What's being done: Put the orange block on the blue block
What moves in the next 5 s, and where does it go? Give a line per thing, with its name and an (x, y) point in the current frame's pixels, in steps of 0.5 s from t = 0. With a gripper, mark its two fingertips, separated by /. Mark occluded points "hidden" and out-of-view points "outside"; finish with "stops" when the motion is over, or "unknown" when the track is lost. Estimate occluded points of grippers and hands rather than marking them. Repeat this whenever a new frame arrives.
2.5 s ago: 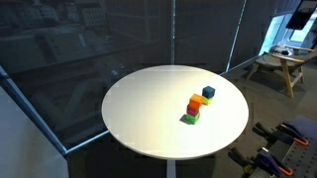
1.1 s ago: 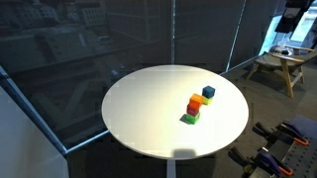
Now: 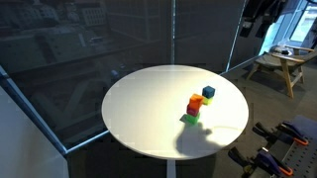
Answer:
gripper: (258, 39)/(243, 39) (246, 53)/(231, 54) (241, 66)/(226, 68) (239, 75)/(224, 78) (240, 76)/(225, 80) (238, 77)/(224, 80) (232, 79)/(217, 83) (221, 82)/(209, 89) (214, 85)/(203, 92) (209, 89)/(198, 97) (207, 94)/(197, 101)

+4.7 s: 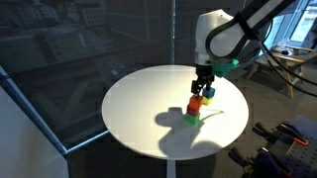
orange block: (196, 101) (196, 101) (196, 101) (196, 102) (197, 97) (201, 90) (207, 85) (213, 83) (213, 81) (212, 81) (212, 83)
gripper: (208, 91)/(197, 99) (206, 94)/(196, 102) (204, 97)/(195, 104) (201, 99)/(196, 104) (201, 95)/(196, 100) (206, 88)/(199, 92) (213, 83)/(205, 87) (219, 82)/(211, 85) stops

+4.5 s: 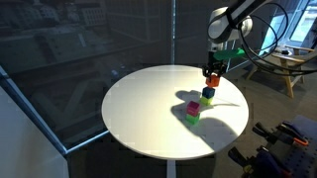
gripper: (218, 81)/(210, 83) (218, 83)/(210, 85) (217, 86)/(209, 88) (219, 84)/(206, 87) (217, 81)/(203, 84) (216, 73)/(202, 76) (214, 72)/(200, 76) (211, 73)/(197, 79) (213, 72)/(199, 78) (221, 71)/(206, 77) (222, 71)/(207, 77)

